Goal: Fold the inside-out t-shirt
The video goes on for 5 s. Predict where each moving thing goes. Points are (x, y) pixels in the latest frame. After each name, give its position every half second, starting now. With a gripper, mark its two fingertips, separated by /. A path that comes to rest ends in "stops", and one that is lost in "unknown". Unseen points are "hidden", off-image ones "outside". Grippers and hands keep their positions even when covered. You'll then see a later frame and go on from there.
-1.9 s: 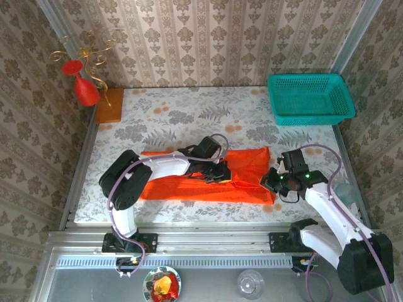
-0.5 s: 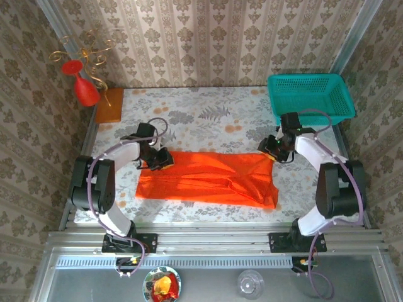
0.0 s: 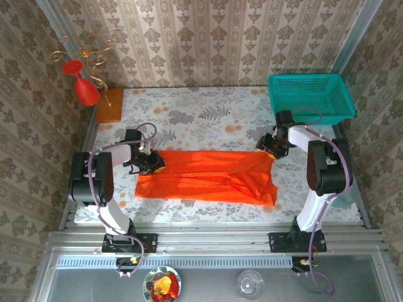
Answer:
orange t-shirt: (207, 176) (204, 177) (203, 176) (202, 176) (201, 176) (201, 176) (201, 176) (205, 175) (232, 172) (228, 172) (214, 174)
robot's left gripper: (163, 169)/(164, 167) (157, 165)/(160, 163) (154, 174)/(156, 172) (150, 173)/(152, 172) (150, 173)/(151, 171) (149, 173)/(151, 171) (149, 173)/(151, 171) (147, 172)/(149, 170) (153, 169)/(153, 169) (169, 176)/(169, 176) (171, 176)/(171, 176)
robot's right gripper: (260, 149)/(269, 155) (244, 145)/(254, 149) (221, 178)/(230, 182) (229, 171)/(239, 175) (258, 176)/(268, 177) (258, 175)/(269, 176) (256, 176)/(265, 177) (262, 175)/(262, 175) (292, 160)/(292, 160) (260, 164)/(260, 164) (214, 169)/(215, 169)

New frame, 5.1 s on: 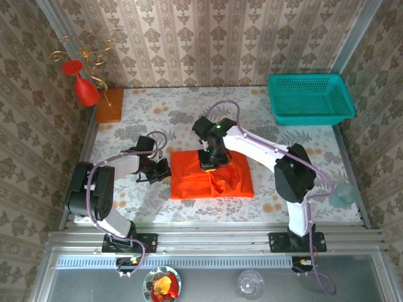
robot's left gripper: (171, 177)/(172, 176) (172, 176)/(173, 176) (173, 177)/(174, 176) (175, 173)/(180, 171) (184, 192)/(191, 189) (184, 195)/(194, 190) (191, 191)/(196, 187) (192, 191)/(193, 190) (185, 191)/(186, 191) (184, 187)/(185, 187) (180, 185)/(181, 185)
robot's right gripper: (208, 170)/(208, 170) (190, 167)/(190, 167) (182, 163)/(189, 163) (202, 163)/(211, 163) (237, 185)/(247, 187) (236, 183)/(248, 185) (239, 187)/(250, 190) (234, 186)/(242, 189) (235, 186)/(245, 191) (236, 186)/(246, 191) (236, 182)/(247, 187)

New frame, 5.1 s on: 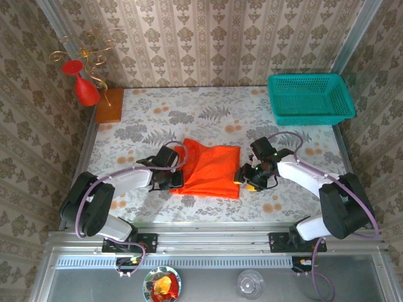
orange t-shirt: (207, 170) (207, 170) (208, 171) (210, 174) (213, 176) stops
robot's left gripper: (181, 184)/(182, 184) (172, 182)/(179, 181) (187, 185)/(188, 185) (184, 186)/(185, 186) (178, 179)/(183, 177) (181, 152)/(190, 148) (188, 154)/(196, 150) (191, 150)/(196, 147) (191, 150)/(192, 149) (184, 156)/(185, 156) (180, 157)/(184, 155)
robot's right gripper: (236, 182)/(246, 187) (224, 184)/(234, 189) (224, 186)/(235, 190) (227, 189)/(237, 193) (235, 191)/(246, 194) (234, 163)/(245, 167) (231, 160)/(242, 163) (231, 153)/(241, 157) stops

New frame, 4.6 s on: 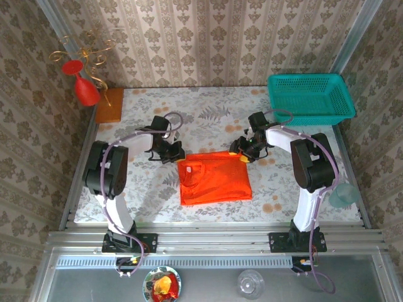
orange t-shirt: (214, 178) (213, 177) (212, 176) (212, 176) (210, 178) (209, 178) (208, 179) (209, 179) (209, 183) (207, 187) (204, 184)
robot's left gripper: (184, 159)/(184, 159) (178, 154)/(184, 152) (181, 174)/(186, 173) (186, 183)/(187, 183) (182, 189)/(182, 189) (173, 189)/(179, 187) (189, 187)/(191, 186) (185, 181)/(187, 181) (191, 163)/(192, 162) (200, 161)/(203, 161) (188, 180)/(190, 180)
robot's right gripper: (232, 154)/(241, 159) (234, 152)/(244, 157) (235, 166)/(245, 170) (235, 172)/(246, 176) (235, 172)/(245, 177) (235, 171)/(245, 175) (219, 155)/(227, 158) (225, 166)/(233, 169) (215, 200)/(224, 203) (225, 172)/(234, 176) (220, 194)/(228, 195)

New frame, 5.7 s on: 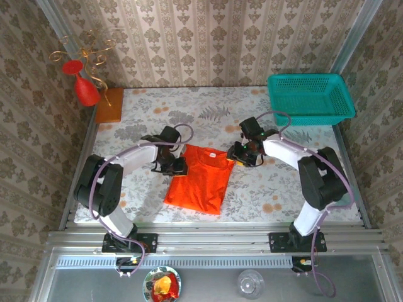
orange t-shirt: (200, 180) (201, 181) (201, 181) (201, 181) (201, 181) (201, 181) (203, 181) (207, 180) (212, 179) (211, 180) (209, 182)
robot's left gripper: (183, 175)/(185, 174) (186, 187)/(189, 186) (187, 189)/(189, 188) (185, 190)/(188, 190) (186, 190)/(188, 190) (185, 190)/(188, 190) (185, 191)/(187, 191) (195, 192)/(197, 192) (182, 156)/(188, 155) (176, 157)/(182, 153) (177, 157)/(182, 154)
robot's right gripper: (229, 159)/(237, 163) (228, 161)/(234, 164) (226, 157)/(226, 158) (228, 159)/(229, 159) (228, 152)/(234, 154) (224, 154)/(232, 156) (225, 155)/(230, 156) (228, 150)/(228, 150) (224, 146)/(225, 146) (225, 150)/(226, 150) (227, 152)/(227, 152)

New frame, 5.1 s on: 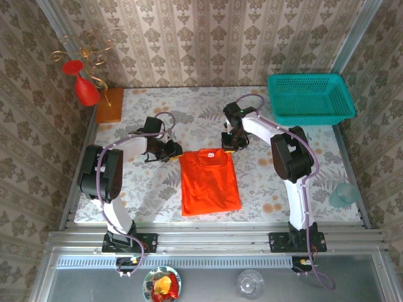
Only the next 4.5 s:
orange t-shirt: (209, 182) (209, 182) (209, 182) (208, 181) (207, 181) (207, 181) (207, 181) (208, 167) (207, 111) (208, 148)
robot's left gripper: (177, 157)/(182, 154) (179, 157)/(185, 155) (183, 156)/(184, 156) (183, 154)/(187, 153) (179, 150)/(186, 149) (181, 153)/(187, 153) (189, 153)/(189, 153) (184, 137)/(184, 137) (184, 83)/(185, 83) (183, 158)/(183, 158)
robot's right gripper: (227, 152)/(227, 152) (227, 152)/(227, 152) (227, 152)/(228, 152) (227, 152)/(227, 152) (227, 152)/(227, 152) (227, 152)/(227, 152) (227, 153)/(227, 153) (231, 136)/(231, 136) (239, 86)/(239, 86) (233, 160)/(234, 160)

